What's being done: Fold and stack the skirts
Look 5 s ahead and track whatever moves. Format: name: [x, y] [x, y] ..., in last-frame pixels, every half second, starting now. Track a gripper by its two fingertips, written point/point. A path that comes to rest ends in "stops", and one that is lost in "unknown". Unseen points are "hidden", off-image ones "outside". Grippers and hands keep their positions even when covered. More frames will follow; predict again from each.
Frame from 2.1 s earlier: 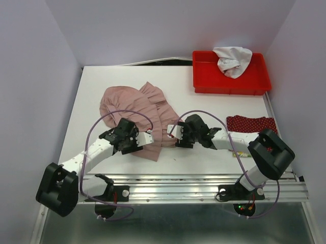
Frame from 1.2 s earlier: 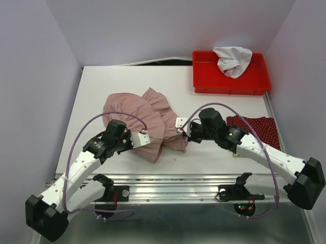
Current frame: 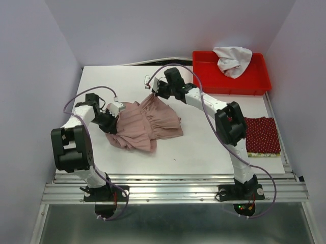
robot's left gripper: [116, 133]/[116, 133] [110, 121]/[114, 124] [107, 112]/[112, 115] [139, 135]/[140, 145] [142, 148]/[142, 149] [142, 128]/[142, 142] [143, 146]/[140, 157] [141, 120]/[141, 120] [128, 113]/[131, 117] [104, 91]/[110, 93] [102, 100]/[108, 101]
robot's right gripper: [157, 92]/[157, 92] [157, 101]/[160, 88] [158, 92]/[164, 80] [162, 120]/[167, 114] [163, 123]/[169, 117] [166, 125]/[171, 118] [166, 125]/[171, 118] [167, 124]/[171, 118] [170, 124]/[173, 116] [160, 102]/[166, 90] [132, 122]/[136, 113]

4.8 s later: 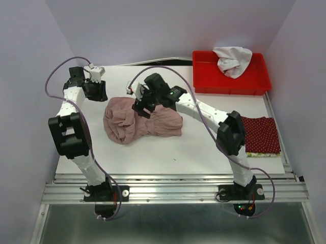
pink pleated skirt: [141, 119] [144, 121] [151, 126] [156, 128] [157, 127] [157, 127] [157, 127] [158, 127] [161, 128] [162, 132] [160, 135]
robot's left gripper: [102, 98]/[108, 99] [102, 104]/[108, 105] [102, 105]/[107, 106] [111, 116]/[116, 118] [118, 121]/[123, 122] [118, 119]/[123, 120] [118, 120]/[124, 121] [119, 125]/[125, 126] [132, 121]/[132, 121] [145, 108]/[145, 108] [109, 87]/[119, 92]
robot's right gripper: [139, 114]/[143, 102] [119, 127]/[125, 115] [139, 145]/[141, 139] [160, 133]/[161, 120] [140, 136]/[143, 131] [136, 145]/[140, 137] [138, 146]/[142, 137] [140, 140]/[140, 140] [141, 143]/[141, 143] [146, 153]/[146, 153] [140, 142]/[145, 129]

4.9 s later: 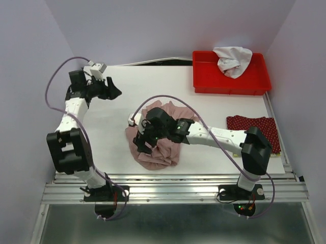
pink pleated skirt: [160, 135] [160, 134] [160, 134] [160, 134] [163, 135] [166, 141] [166, 150] [162, 150] [162, 149] [165, 146] [165, 146]
robot's left gripper: [114, 91]/[123, 93] [135, 126]/[138, 144] [154, 150]/[149, 166] [153, 148]/[150, 161] [152, 155]/[152, 155] [152, 159]/[152, 159] [159, 153]/[159, 153] [158, 134]/[158, 134] [163, 132]/[163, 132] [165, 130]/[165, 133] [164, 110]/[171, 125]
robot's right gripper: [137, 150]/[141, 137] [158, 125]/[162, 120] [158, 142]/[161, 139] [158, 144]/[161, 140] [156, 117]/[163, 112] [174, 102]/[179, 100] [164, 128]/[166, 127] [161, 135]/[162, 134] [161, 135]/[162, 135] [165, 114]/[172, 111] [189, 96]/[200, 95]

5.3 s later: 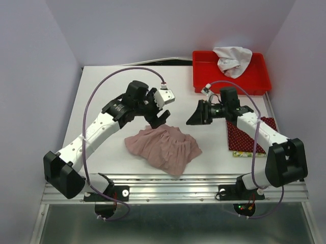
pink pleated skirt: [165, 147] [168, 142] [172, 134] [172, 130] [171, 130] [172, 127] [178, 127] [194, 126] [223, 126] [259, 135] [253, 137]
robot's left gripper: [158, 108]/[166, 122] [164, 140]/[166, 142] [169, 125]/[174, 127] [149, 112]/[159, 114] [148, 131]/[157, 129] [156, 127]/[162, 125] [164, 130]/[164, 130] [181, 132]/[181, 132] [208, 124]/[208, 124] [244, 138]/[244, 138] [236, 139]/[236, 139]
robot's right gripper: [185, 124]/[189, 124] [174, 146]/[178, 146] [186, 120]/[192, 120] [192, 116]/[204, 115] [187, 127]/[197, 130] [179, 125]/[186, 127] [186, 127]/[186, 127] [199, 123]/[199, 123] [236, 117]/[236, 117] [277, 132]/[277, 132] [266, 138]/[266, 138]

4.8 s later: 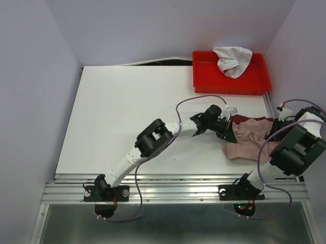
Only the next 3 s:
pink pleated skirt: [254, 140] [253, 132] [252, 130] [248, 130] stops
robot's left gripper: [237, 141]/[237, 141] [238, 133]/[238, 133] [235, 128]/[235, 128] [223, 126]/[230, 128] [203, 95]/[213, 102] [133, 83]/[146, 89] [120, 111]/[134, 117]
robot's right gripper: [267, 140]/[267, 140] [268, 131]/[268, 131] [265, 131]/[265, 131] [263, 122]/[277, 125] [265, 100]/[282, 99] [209, 108]/[221, 103] [195, 129]/[205, 125]

